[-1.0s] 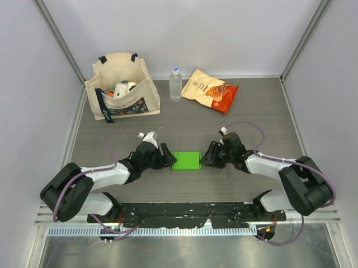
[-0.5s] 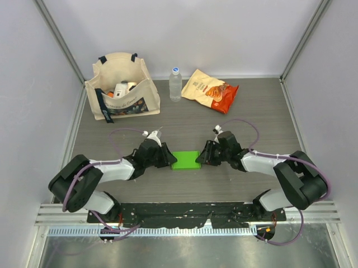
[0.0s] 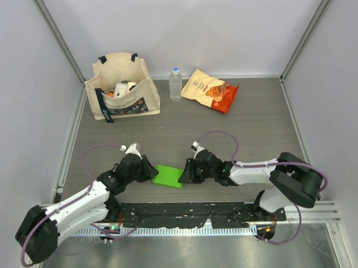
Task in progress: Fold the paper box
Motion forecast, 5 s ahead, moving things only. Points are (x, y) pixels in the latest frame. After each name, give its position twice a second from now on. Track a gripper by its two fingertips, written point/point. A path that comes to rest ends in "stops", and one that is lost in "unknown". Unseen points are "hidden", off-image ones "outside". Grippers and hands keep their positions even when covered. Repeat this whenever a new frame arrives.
green paper box: (168, 176) (151, 181) (143, 182) (143, 183) (143, 184) (143, 187) (143, 189) stops
robot's left gripper: (154, 173)/(158, 172) (133, 180)/(137, 178) (130, 175)/(131, 173) (126, 177)/(130, 168) (120, 163)/(127, 156) (116, 154)/(123, 150) (116, 155)/(122, 151) (119, 155)/(124, 152) (125, 154)/(131, 151) (126, 153)/(132, 150) (130, 153)/(137, 149)
robot's right gripper: (179, 181)/(183, 181) (159, 186)/(163, 185) (154, 192)/(158, 191) (154, 185)/(161, 184) (152, 171)/(160, 167) (137, 175)/(142, 170) (134, 184)/(137, 180) (141, 179)/(146, 175) (148, 182)/(153, 179) (149, 181)/(155, 178) (193, 140)/(205, 139)

